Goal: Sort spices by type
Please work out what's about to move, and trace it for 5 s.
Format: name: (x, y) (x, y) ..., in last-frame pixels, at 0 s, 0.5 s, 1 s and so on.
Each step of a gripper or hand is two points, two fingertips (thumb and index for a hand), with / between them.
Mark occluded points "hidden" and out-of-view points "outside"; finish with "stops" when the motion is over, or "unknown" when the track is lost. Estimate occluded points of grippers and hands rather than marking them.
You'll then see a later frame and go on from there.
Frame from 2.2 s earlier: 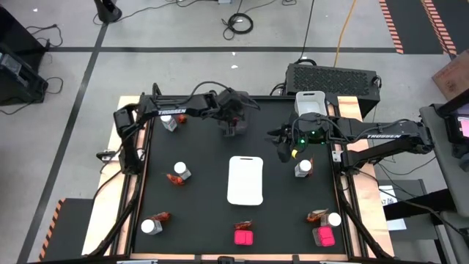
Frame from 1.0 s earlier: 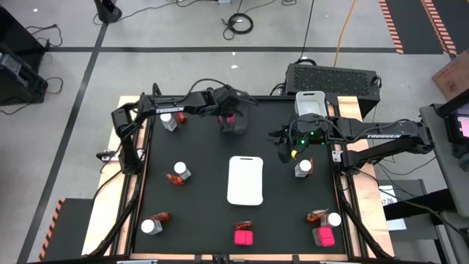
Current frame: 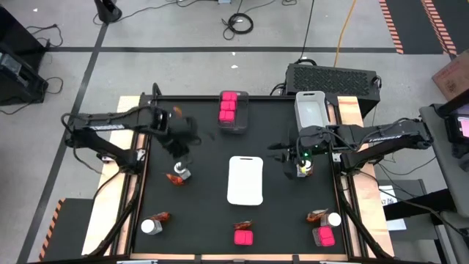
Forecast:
pink-lidded spice container: (243, 237) (243, 237) (243, 237) (243, 237) (243, 237) (243, 237) (243, 237) (243, 237) (243, 237) (244, 236) (238, 218)
red spice packet: (243, 224) (243, 224) (243, 224) (243, 224) hidden hidden hidden (258, 215) stops
left gripper: (199, 136)/(195, 150) (206, 169)/(199, 183) (212, 201)/(204, 216) (224, 226)/(214, 243) (240, 223)/(232, 244) (244, 223)/(237, 244) (245, 225)/(238, 243) (245, 227)/(240, 242) (245, 227)/(240, 241) (245, 227)/(240, 241) (239, 210)/(234, 225)
right gripper: (267, 147)/(273, 157) (267, 173)/(275, 179) (267, 199)/(276, 202) (272, 228)/(281, 228) (285, 246)/(293, 246) (285, 245)/(294, 244) (284, 242)/(292, 242) (284, 242)/(292, 242) (284, 243)/(292, 243) (285, 243)/(293, 243) (275, 225)/(283, 228)

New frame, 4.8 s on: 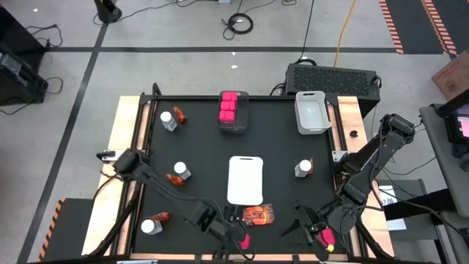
pink-lidded spice container: (241, 238) (231, 178) (235, 111) (239, 100) (244, 98) (243, 100) (242, 102) stops
left gripper: (243, 230)/(237, 244) (232, 172)/(228, 186) (233, 106)/(235, 120) (238, 95)/(241, 109) (243, 93)/(246, 106) (243, 94)/(245, 108) (242, 96)/(244, 109) (241, 98)/(243, 111) stops
right gripper: (281, 236)/(289, 237) (264, 202)/(270, 211) (284, 141)/(286, 150) (282, 112)/(284, 121) (277, 89)/(280, 98) (274, 91)/(278, 99) (272, 93)/(276, 100) (270, 95)/(275, 101) stops

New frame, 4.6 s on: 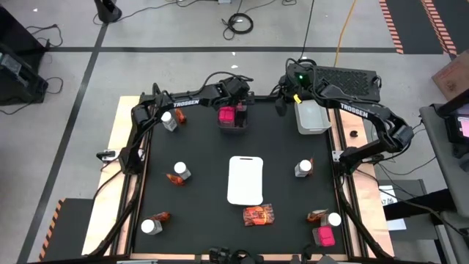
left gripper: (241, 100)/(243, 113) (241, 100)/(243, 113) (241, 100)/(243, 113) (240, 100)/(243, 113) (240, 100)/(243, 114) (240, 100)/(243, 116) (240, 99)/(243, 115) (237, 101)/(238, 118) (238, 138)/(236, 154) (245, 197)/(236, 209) (251, 181)/(245, 196)
right gripper: (269, 96)/(274, 103) (269, 96)/(275, 103) (270, 97)/(276, 103) (270, 97)/(276, 104) (266, 98)/(272, 106) (265, 99)/(272, 106) (264, 100)/(271, 107) (261, 114)/(269, 120) (269, 149)/(277, 154) (283, 194)/(292, 198) (322, 214)/(329, 224)

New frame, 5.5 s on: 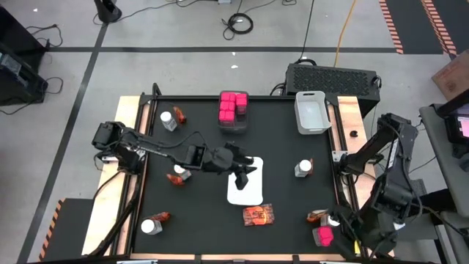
pink-lidded spice container: (324, 236) (324, 236) (324, 236) (324, 236) hidden hidden hidden (306, 194) (277, 131) (264, 125) (265, 127)
left gripper: (256, 161)/(255, 169) (256, 157)/(257, 166) (255, 154)/(257, 163) (250, 151)/(252, 160) (250, 149)/(252, 158) (249, 147)/(251, 156) (247, 148)/(249, 157) (243, 149)/(245, 159) (234, 126)/(234, 136) (232, 112)/(234, 122) (230, 108)/(232, 118)
right gripper: (325, 221)/(328, 240) (322, 222)/(321, 244) (318, 222)/(316, 244) (316, 224)/(315, 243) (317, 226)/(316, 243) (318, 228)/(317, 243) (312, 217)/(312, 232) (303, 188)/(306, 202) (274, 125)/(279, 138) (262, 121)/(266, 133) (262, 118)/(267, 132)

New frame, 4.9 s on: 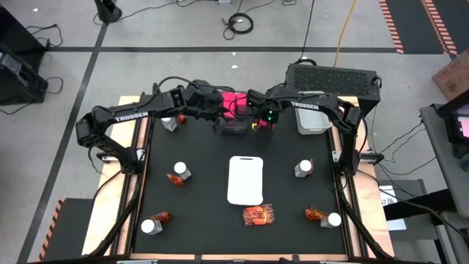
left gripper: (229, 109)/(231, 120) (234, 103)/(237, 114) (266, 101)/(267, 112) (270, 113)/(265, 126) (272, 116)/(264, 130) (273, 116)/(265, 130) (274, 117)/(266, 130) (273, 115)/(266, 129) stops
right gripper: (262, 121)/(266, 135) (266, 108)/(273, 122) (287, 103)/(289, 115) (290, 107)/(292, 119) stops
human hand: outside outside (254, 260)/(238, 252) (258, 262)/(244, 253) (262, 261)/(247, 251) (262, 260)/(247, 252) (260, 263)/(248, 257) (260, 258)/(246, 253) (260, 252)/(244, 247) stops

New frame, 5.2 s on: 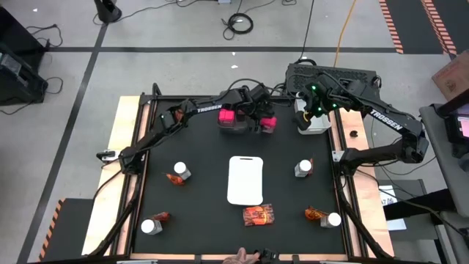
pink-lidded spice container: (267, 123) (268, 122) (268, 122) (247, 109) (227, 96) (225, 95) (235, 101) (237, 112) (239, 114) stops
left gripper: (270, 115)/(264, 129) (270, 115)/(265, 129) (269, 114)/(265, 128) (248, 102)/(247, 116) (226, 89)/(228, 104) (224, 89)/(227, 103) (234, 96)/(237, 109) (237, 106)/(238, 120) (239, 109)/(240, 122) stops
right gripper: (292, 109)/(293, 121) (291, 109)/(293, 121) (291, 109)/(292, 121) (289, 106)/(289, 118) (287, 104)/(286, 114) (284, 101)/(283, 111) (281, 99)/(279, 108) (281, 100)/(279, 109) (282, 101)/(280, 111) stops
human hand: (258, 254)/(243, 249) (255, 256)/(241, 254) (253, 258)/(239, 260) outside outside outside outside outside outside outside outside

